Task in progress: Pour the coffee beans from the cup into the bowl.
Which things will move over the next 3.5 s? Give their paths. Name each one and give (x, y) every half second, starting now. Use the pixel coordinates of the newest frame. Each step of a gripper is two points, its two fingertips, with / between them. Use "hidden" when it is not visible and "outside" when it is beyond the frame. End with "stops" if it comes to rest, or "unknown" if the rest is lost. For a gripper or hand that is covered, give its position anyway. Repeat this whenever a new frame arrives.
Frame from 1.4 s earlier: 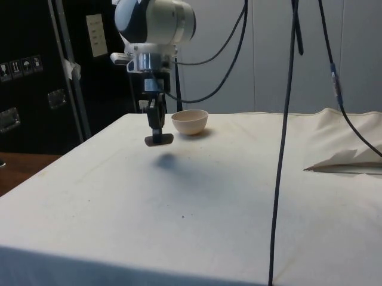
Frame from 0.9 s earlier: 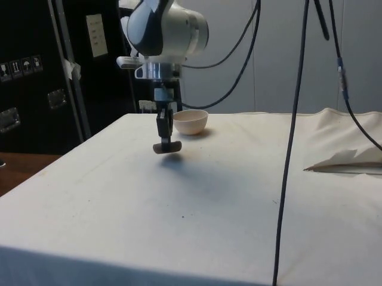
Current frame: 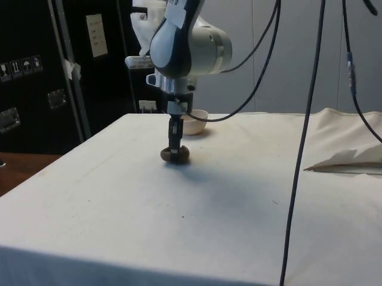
brown donut: (175, 154) (174, 156) (171, 158) (170, 159) stops
robot gripper: (174, 158)/(175, 153) (174, 160)/(175, 154) (171, 164)/(173, 157) (170, 165)/(172, 158) (170, 167)/(172, 158) (171, 172)/(172, 156) (171, 172)/(172, 156) (167, 160)/(169, 147)

